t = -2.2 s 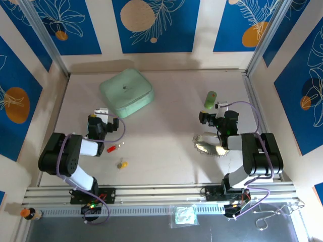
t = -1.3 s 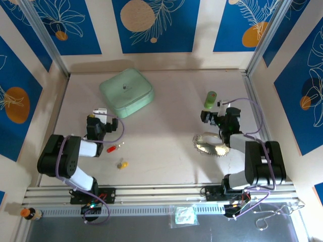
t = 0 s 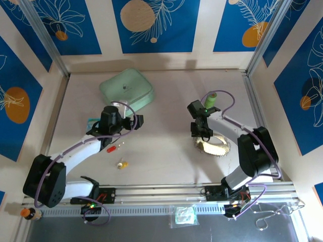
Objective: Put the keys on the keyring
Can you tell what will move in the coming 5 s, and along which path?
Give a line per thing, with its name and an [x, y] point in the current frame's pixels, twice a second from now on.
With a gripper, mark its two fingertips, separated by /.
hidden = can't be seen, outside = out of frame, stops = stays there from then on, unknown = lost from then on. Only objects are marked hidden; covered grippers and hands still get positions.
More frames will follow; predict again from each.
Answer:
metal keyring plate with small rings: [211, 144] [211, 144] [211, 144] [211, 144] [203, 139] [186, 139] [174, 142] [170, 145] [166, 147] stops
robot's left gripper: [126, 114]/[141, 117] [127, 113]/[143, 115] [127, 113]/[143, 115] [127, 113]/[143, 115] [132, 112]/[144, 116] [144, 113]/[150, 118] [159, 129]/[160, 132] [160, 138]/[160, 141] [159, 143]/[159, 145] [159, 145]/[159, 146] [161, 143]/[161, 143]
robot's right gripper: [197, 134]/[205, 135] [197, 135]/[203, 134] [200, 136]/[202, 136] [200, 136]/[201, 136] [193, 129]/[193, 129] [177, 134]/[177, 134] [169, 139]/[169, 139] [166, 141]/[166, 141] [164, 145]/[164, 145] [162, 145]/[162, 145] [167, 143]/[171, 135]

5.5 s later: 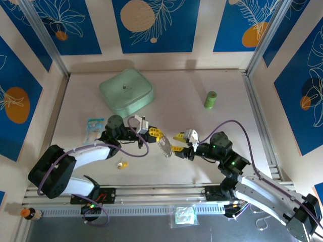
robot's left gripper: [163, 135]/[163, 135] [165, 136]/[165, 136] [166, 140]/[166, 140] [166, 140]/[166, 140] [166, 138]/[165, 142] [164, 137]/[164, 141] [164, 141]/[164, 141] [163, 143]/[163, 143] [165, 142]/[165, 142] [163, 138]/[163, 145] [160, 139]/[160, 143]
robot's right gripper: [171, 146]/[174, 138] [177, 140]/[180, 134] [170, 142]/[172, 137] [167, 142]/[168, 139] [167, 140]/[167, 140] [168, 138]/[168, 137] [165, 139]/[165, 139] [171, 141]/[173, 134] [167, 142]/[168, 137] [166, 141]/[166, 141] [165, 139]/[165, 139]

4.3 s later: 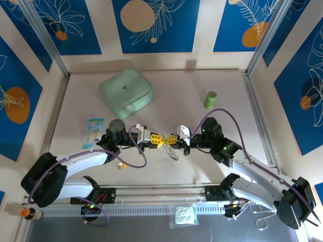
metal keyring plate with small rings: [170, 148] [167, 146] [160, 147] [164, 147] [164, 148] [163, 149] [163, 149] [163, 150] [160, 146] [158, 141] [155, 135]
robot's left gripper: [164, 142]/[164, 142] [161, 137]/[161, 142] [160, 139]/[160, 143] [160, 140]/[160, 140] [161, 142]/[161, 142] [162, 142]/[162, 142] [162, 141]/[162, 142] [161, 142]/[161, 142] [161, 142]/[161, 142] [158, 136]/[158, 136] [154, 127]/[154, 127]
robot's right gripper: [166, 141]/[166, 141] [166, 139]/[166, 138] [163, 140]/[163, 140] [163, 140]/[163, 139] [170, 143]/[171, 137] [166, 142]/[166, 138] [165, 141]/[165, 141] [163, 143]/[163, 143] [164, 143]/[164, 138] [172, 140]/[175, 134] [164, 148]/[170, 141]

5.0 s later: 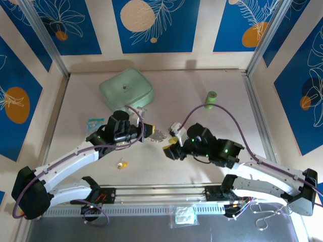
metal keyring plate with small rings: [155, 135] [151, 139] [151, 140] [149, 139] [148, 136] [149, 135] [150, 139] [151, 136] [153, 138] [153, 140] [138, 130]
robot's left gripper: [154, 127]/[154, 127] [151, 128]/[151, 128] [151, 129]/[151, 129] [151, 129]/[151, 129] [146, 127]/[146, 127] [150, 127]/[150, 127] [151, 130]/[151, 130] [151, 130]/[151, 130] [148, 132]/[148, 132] [144, 133]/[144, 133] [138, 122]/[138, 122]
robot's right gripper: [164, 148]/[170, 141] [156, 141]/[162, 129] [156, 133]/[162, 121] [163, 126]/[172, 115] [168, 134]/[177, 124] [155, 139]/[162, 127] [153, 133]/[161, 121] [171, 122]/[181, 114] [171, 132]/[181, 123] [170, 136]/[178, 127] [156, 163]/[159, 152]

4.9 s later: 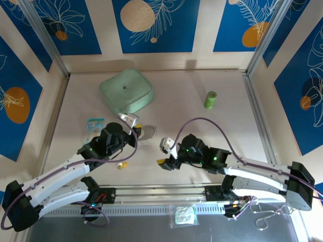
metal keyring plate with small rings: [145, 133] [110, 117] [103, 116] [102, 120] [107, 120] [125, 120] [146, 130] [155, 140] [155, 146] stops
key with yellow tag: [122, 164] [122, 164] hidden hidden hidden [166, 171] [172, 166] [174, 164] [176, 164] [180, 163] [181, 165]
robot's left gripper: [140, 126]/[140, 126] [112, 109]/[112, 109] [96, 110]/[96, 110] [91, 110]/[91, 110] [93, 109]/[93, 109] [121, 110]/[121, 110] [145, 123]/[145, 123] [151, 133]/[151, 133] [153, 139]/[153, 139] [153, 142]/[153, 142] [154, 142]/[154, 142]
robot's right gripper: [158, 160]/[162, 150] [133, 164]/[136, 155] [118, 170]/[121, 160] [116, 171]/[118, 162] [129, 167]/[129, 166] [155, 167]/[155, 167] [170, 160]/[170, 160] [173, 160]/[173, 160] [173, 159]/[173, 159] [178, 157]/[178, 157] [176, 157]/[179, 157]

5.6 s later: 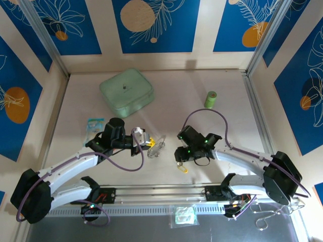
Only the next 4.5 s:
key with yellow tag: [182, 167] [182, 167] [182, 167] [179, 163] [175, 158] [171, 152] [178, 164] [179, 168] stops
robot's right gripper: [178, 157]/[184, 156] [180, 165]/[185, 164] [179, 166]/[182, 165] [180, 165]/[181, 165] [175, 156]/[175, 156] [171, 154]/[172, 153] [177, 162]/[177, 162] stops

